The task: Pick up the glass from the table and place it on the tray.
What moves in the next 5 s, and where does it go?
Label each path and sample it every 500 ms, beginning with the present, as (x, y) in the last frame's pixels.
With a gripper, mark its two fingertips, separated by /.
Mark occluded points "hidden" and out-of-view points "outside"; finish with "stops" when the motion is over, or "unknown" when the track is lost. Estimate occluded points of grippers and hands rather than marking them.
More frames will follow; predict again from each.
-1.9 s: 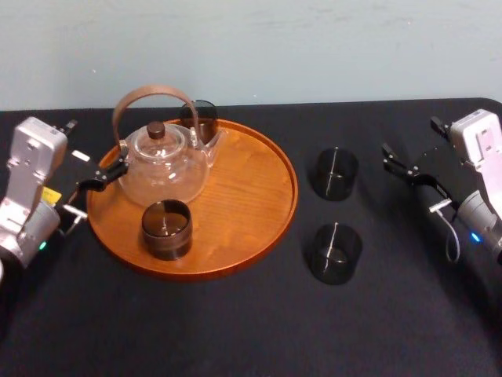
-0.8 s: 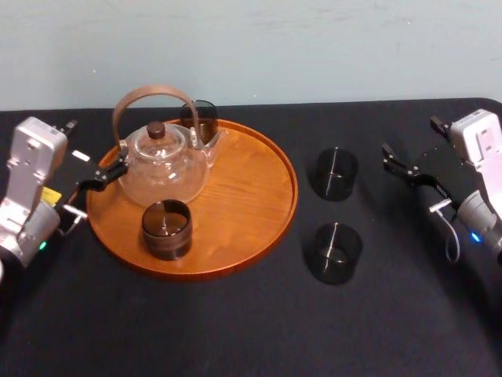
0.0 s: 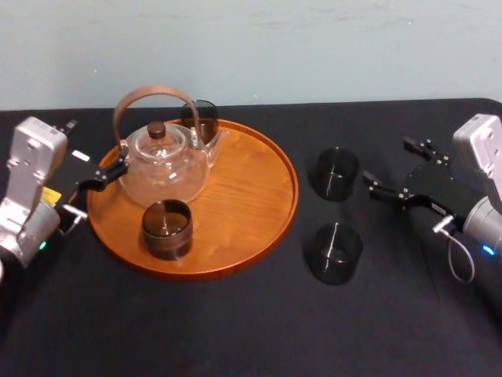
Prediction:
dark tinted glass: (336, 174) (336, 174) (336, 174) (336, 173) (335, 172) (334, 171) (331, 168) (317, 161) (298, 151) (281, 149) (269, 158)
robot's right gripper: (367, 178)/(405, 148) (344, 199)/(378, 168) (344, 191)/(377, 163) (339, 186)/(372, 159) (324, 182)/(356, 155) (312, 176)/(342, 150) (310, 174)/(339, 150) (302, 162)/(331, 136) (280, 149)/(309, 122) (260, 154)/(286, 127) (253, 167)/(275, 137)

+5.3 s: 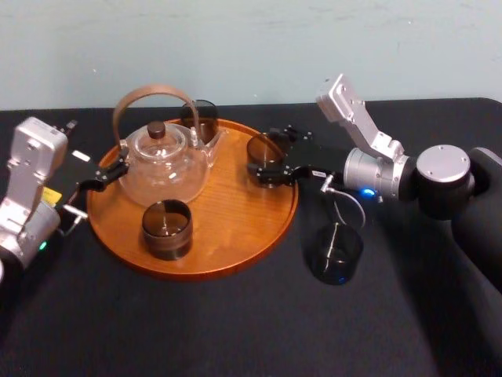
robot's right gripper: (249, 168)/(270, 138) (247, 168)/(268, 138) (247, 169)/(269, 138) (250, 177)/(272, 145) (262, 180)/(285, 145) (279, 186)/(304, 149) (289, 210)/(313, 171) (303, 222)/(328, 183) (317, 242)/(342, 203) (320, 260)/(345, 221) (325, 264)/(351, 227)

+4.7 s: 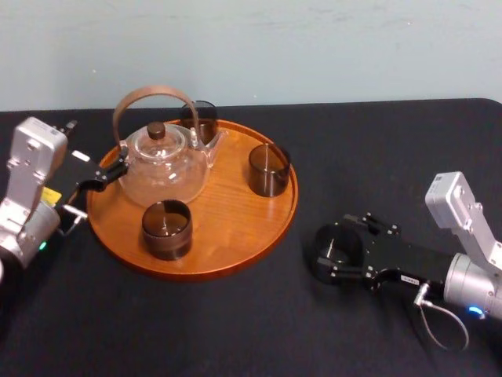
dark tinted glass: (336, 254) (336, 254) (336, 254) (335, 250) (334, 247) (327, 235) (319, 221) (311, 207) (293, 187) (267, 180) (249, 183)
robot's right gripper: (321, 264)/(346, 226) (329, 263)/(355, 226) (333, 265)/(360, 229) (327, 271)/(353, 236) (317, 263)/(341, 230) (307, 252)/(330, 223) (300, 248)/(322, 218) (292, 226)/(314, 196) (274, 201)/(296, 170) (248, 195)/(270, 166) (231, 200)/(252, 170)

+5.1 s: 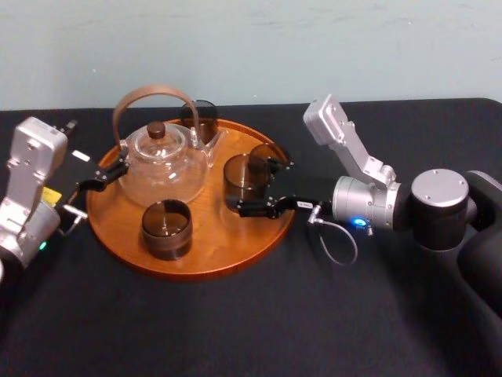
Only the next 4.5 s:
dark tinted glass: (246, 184) (238, 190) (231, 197) (231, 204) (231, 210) stops
robot's right gripper: (229, 201)/(249, 171) (219, 207)/(239, 177) (214, 214)/(234, 184) (213, 218)/(234, 188) (213, 219)/(235, 186) (221, 230)/(243, 197) (247, 237)/(269, 203) (288, 219)/(317, 184) (356, 188)/(394, 163) (364, 185)/(403, 161)

